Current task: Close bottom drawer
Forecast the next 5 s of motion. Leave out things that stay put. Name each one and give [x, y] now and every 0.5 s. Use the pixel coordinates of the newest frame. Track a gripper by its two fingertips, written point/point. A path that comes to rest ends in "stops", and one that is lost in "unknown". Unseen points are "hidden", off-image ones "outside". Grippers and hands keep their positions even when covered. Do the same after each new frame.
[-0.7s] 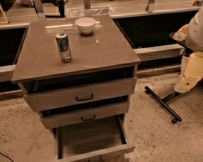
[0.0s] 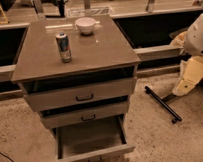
white robot gripper with yellow fingers: [171, 44]/[174, 94] [153, 65]/[156, 114] [145, 74]/[148, 123] [135, 82]/[136, 131] [112, 99]/[110, 145] [97, 111]/[92, 156] [92, 119]/[91, 159] [88, 129]/[90, 161] [91, 138]/[92, 161] [92, 137]/[93, 161] [95, 139]/[96, 161]

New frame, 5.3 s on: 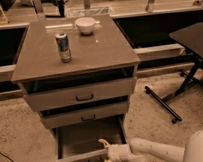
grey bottom drawer with black handle: [92, 141] [92, 141] [92, 141] [92, 141] [92, 141] [92, 141] [92, 140] [91, 139] [91, 136] [90, 133] [89, 130]
white robot gripper with yellow fingers: [99, 140]/[100, 161] [98, 140]/[99, 161] [99, 143]/[100, 161] [102, 149]/[102, 160] [104, 154]/[104, 156] [106, 154]/[105, 157] [106, 154]/[106, 156] [106, 151]/[106, 153] [105, 146]/[105, 148] [104, 141]/[103, 146] [103, 134]/[102, 150]

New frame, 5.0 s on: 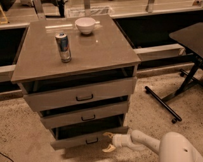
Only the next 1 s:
grey bottom drawer with black handle: [89, 130] [88, 127] [88, 126]
white robot gripper with yellow fingers: [103, 134]/[102, 150] [104, 126]/[102, 153] [103, 126]/[101, 153]

